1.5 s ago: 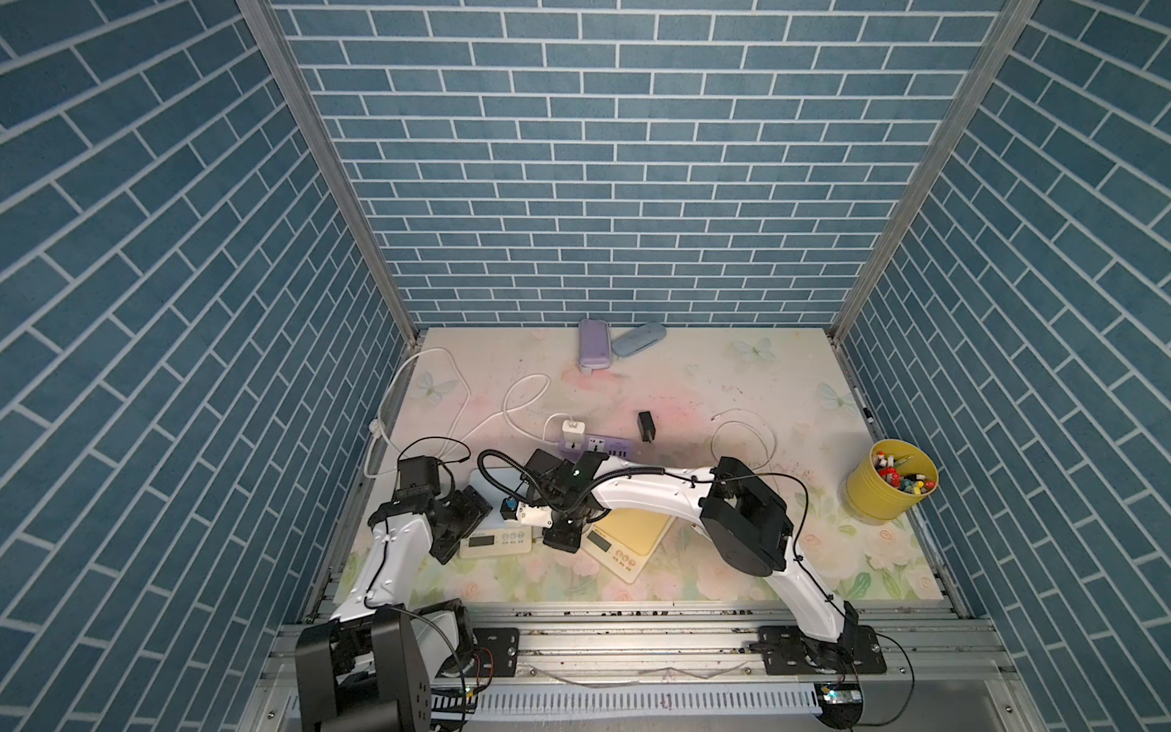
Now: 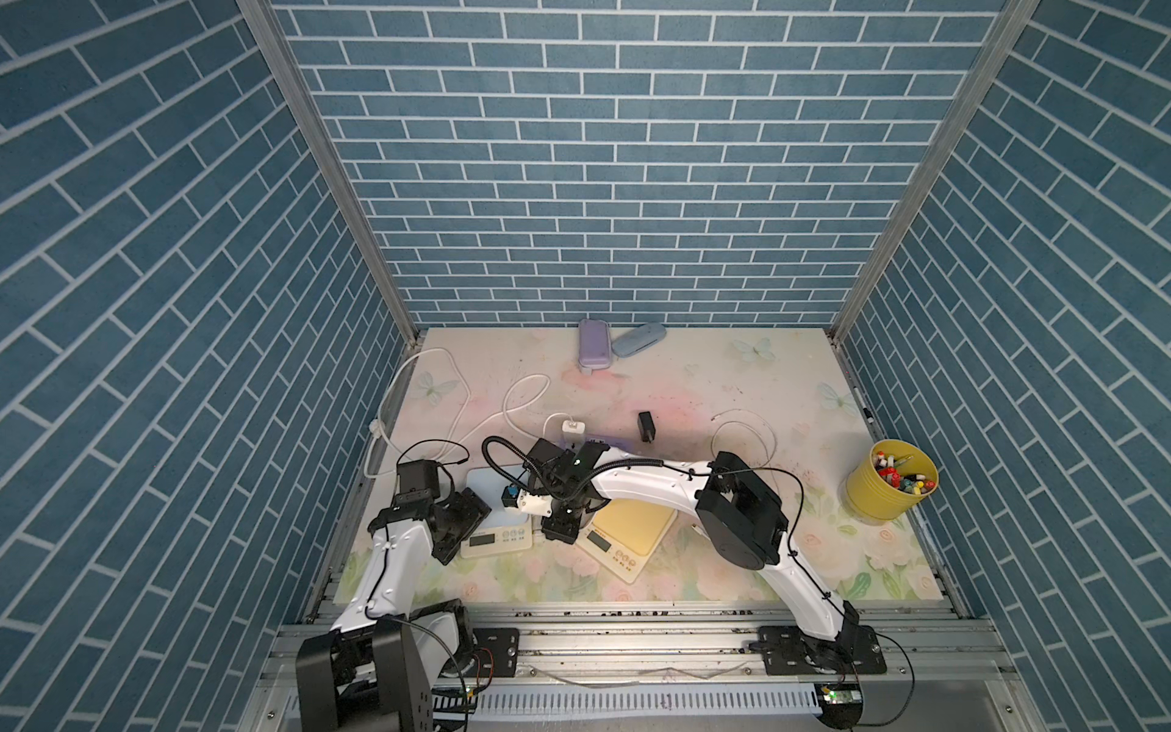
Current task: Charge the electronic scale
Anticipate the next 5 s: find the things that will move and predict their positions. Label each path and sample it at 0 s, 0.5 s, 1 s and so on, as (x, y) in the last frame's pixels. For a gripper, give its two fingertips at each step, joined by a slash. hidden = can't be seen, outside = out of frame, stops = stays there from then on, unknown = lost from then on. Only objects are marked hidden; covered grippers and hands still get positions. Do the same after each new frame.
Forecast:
blue electronic scale: (498, 511) (495, 505) (493, 499) (488, 490) (483, 483) stops
black charger plug: (646, 426) (646, 426) (646, 426) (646, 426) (646, 426) (646, 426) (646, 426) (646, 426) (647, 426) (641, 415) (624, 408)
robot's left gripper: (463, 541)/(488, 510) (462, 537)/(486, 508) (460, 531)/(483, 504) (458, 516)/(480, 491) (446, 509)/(475, 478) (443, 484)/(476, 458) (539, 511)/(571, 508) (582, 530)/(614, 532) (583, 495)/(622, 504) (531, 447)/(571, 442) (581, 423)/(610, 415)
robot's right gripper: (548, 539)/(549, 538) (545, 536)/(546, 534) (541, 526)/(541, 525) (536, 515)/(536, 513) (520, 510)/(523, 499) (527, 474)/(534, 453) (647, 420)/(668, 409) (643, 434)/(667, 424) (639, 428)/(654, 422) (648, 424)/(658, 419) (619, 420)/(624, 411)

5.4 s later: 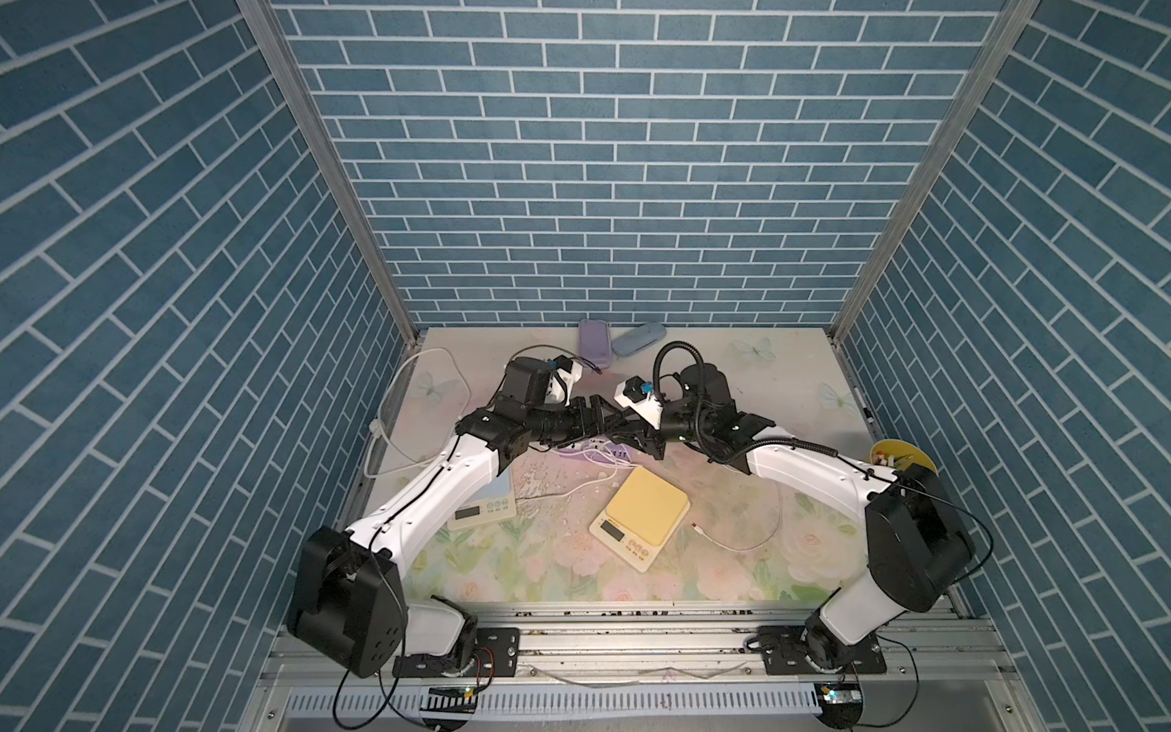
black charger plug: (609, 421) (611, 421) (620, 412) (616, 423) (613, 441) (607, 440) (603, 438) (594, 436) stops
robot's left gripper: (595, 426)/(622, 416) (610, 431)/(625, 424) (607, 405)/(627, 402) (602, 415)/(623, 422) (593, 427)/(613, 434) (590, 427)/(610, 433) (581, 426)/(607, 433) (580, 409)/(606, 415) (584, 425)/(598, 428) (585, 415)/(598, 417) (583, 416)/(601, 419)
robot's right gripper: (608, 433)/(611, 422) (609, 438)/(612, 425) (630, 435)/(641, 409) (664, 467)/(681, 450) (660, 465)/(677, 450) (659, 467)/(677, 452) (658, 467)/(676, 455) (654, 463)/(673, 454) (641, 454)/(656, 448) (629, 441)/(642, 436) (715, 414)/(735, 413)

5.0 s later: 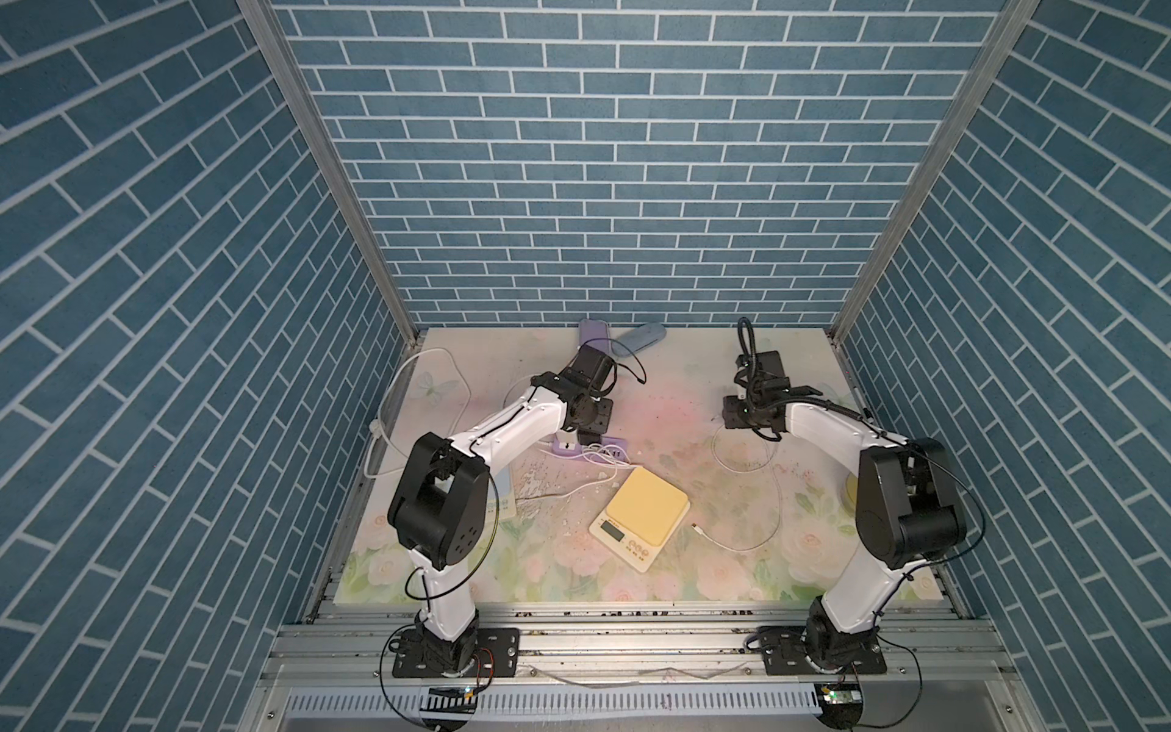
white charging cable: (747, 472) (747, 472) (747, 472) (739, 465) (732, 459) (728, 457) (726, 457) (721, 461) (710, 468) stops
robot's left gripper: (584, 415)/(602, 419) (662, 392)/(679, 403) (676, 414)/(692, 425) (665, 415)/(681, 427) (649, 388)/(669, 405) (655, 396)/(673, 413) (659, 400)/(670, 409) (661, 407)/(663, 408) (648, 422)/(650, 423) (648, 429)/(649, 431) (649, 433)/(650, 434)
robot's right gripper: (723, 414)/(744, 414) (764, 434)/(785, 438) (768, 438)/(784, 442) (770, 431)/(771, 431) (743, 403)/(744, 402) (739, 407)/(740, 407) (739, 408)/(740, 408) (730, 412)/(746, 411) (692, 412)/(708, 397) (662, 417)/(666, 399) (650, 426)/(650, 419)

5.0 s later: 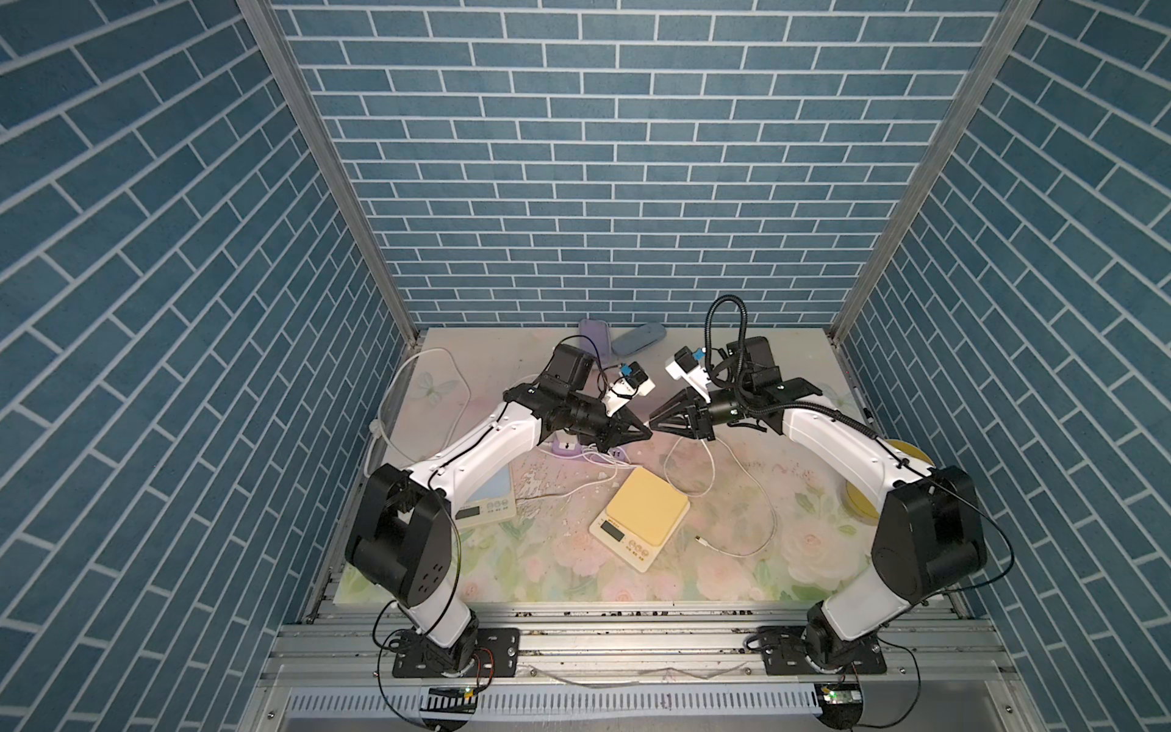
robot's left gripper: (649, 433)/(650, 434) (648, 428)/(650, 431) (577, 408)/(601, 430) (483, 426)/(521, 427) (491, 432)/(527, 431) (493, 434)/(528, 432) stops
robot's right gripper: (650, 426)/(650, 419) (648, 420)/(648, 419) (654, 402)/(655, 401) (597, 418)/(598, 416) (597, 423)/(598, 422) stops

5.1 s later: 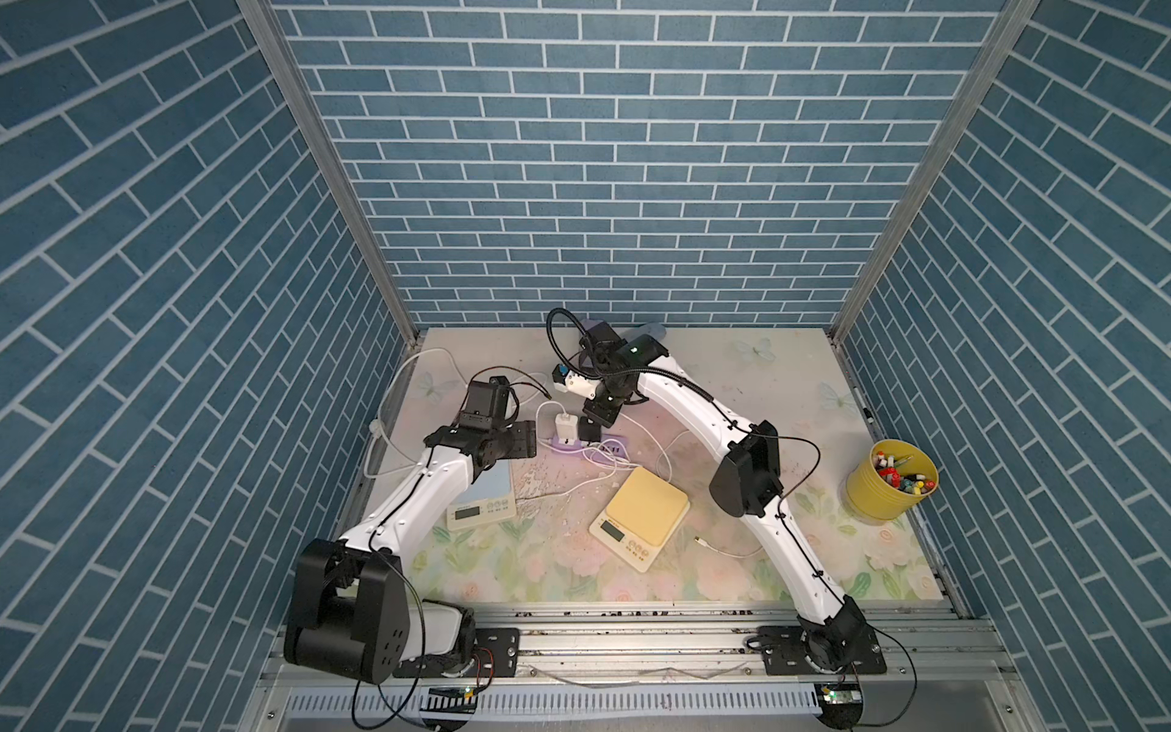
white charging cable: (690, 472) (687, 469) (686, 471) (686, 472) (686, 472) (686, 472) (688, 469) (691, 457) (688, 443) (684, 439) (678, 435)
robot's left gripper: (498, 438)/(533, 436) (494, 430)/(529, 428) (491, 430)/(526, 428) (504, 430)/(538, 432) (639, 468)/(657, 499) (670, 477)/(681, 510) (663, 477)/(675, 510) (660, 460)/(673, 496) (666, 469)/(678, 497) (678, 484)/(685, 502) (674, 486)/(675, 488)
robot's right gripper: (592, 419)/(593, 418) (589, 406)/(589, 405) (578, 431)/(583, 413) (597, 412)/(607, 392) (726, 448)/(749, 443) (781, 526)/(806, 537) (765, 539)/(773, 543) (765, 478)/(766, 479) (748, 463)/(749, 464) (742, 454)/(743, 455) (735, 450)/(747, 454)

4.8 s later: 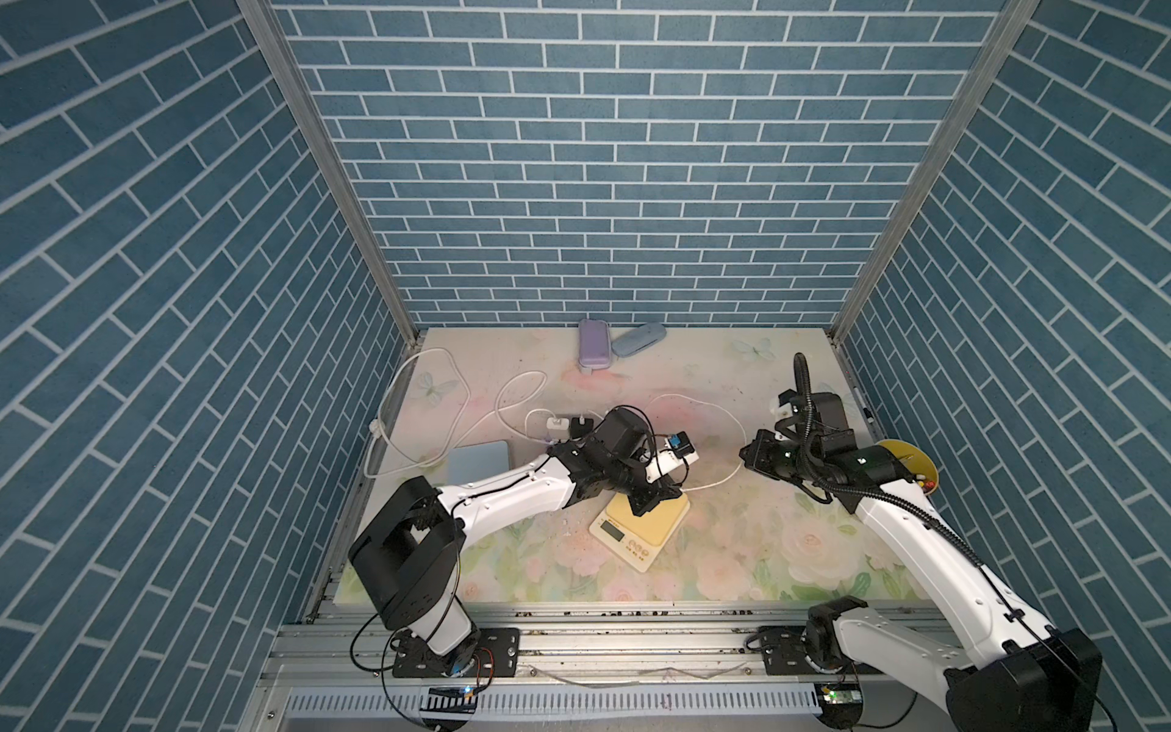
white charging cable: (684, 437) (668, 435) (653, 437) (647, 436) (645, 437) (643, 439) (645, 442) (656, 451) (667, 461) stops
robot's left gripper: (678, 492)/(679, 494) (646, 463)/(647, 466) (626, 470)/(627, 472) (622, 466)/(623, 467) (615, 467)/(615, 469) (617, 472)/(618, 473) (617, 474)/(617, 475) (597, 467)/(610, 482) (562, 484)/(581, 493) (582, 495)/(601, 502) (583, 499)/(602, 505)
robot's right gripper: (742, 453)/(743, 453) (697, 468)/(712, 464) (668, 469)/(677, 454) (640, 486)/(644, 465) (634, 478)/(636, 465) (621, 477)/(621, 461) (622, 470)/(622, 468) (645, 475)/(646, 473) (678, 518)/(679, 516) (684, 541)/(685, 540) (675, 522)/(676, 520)

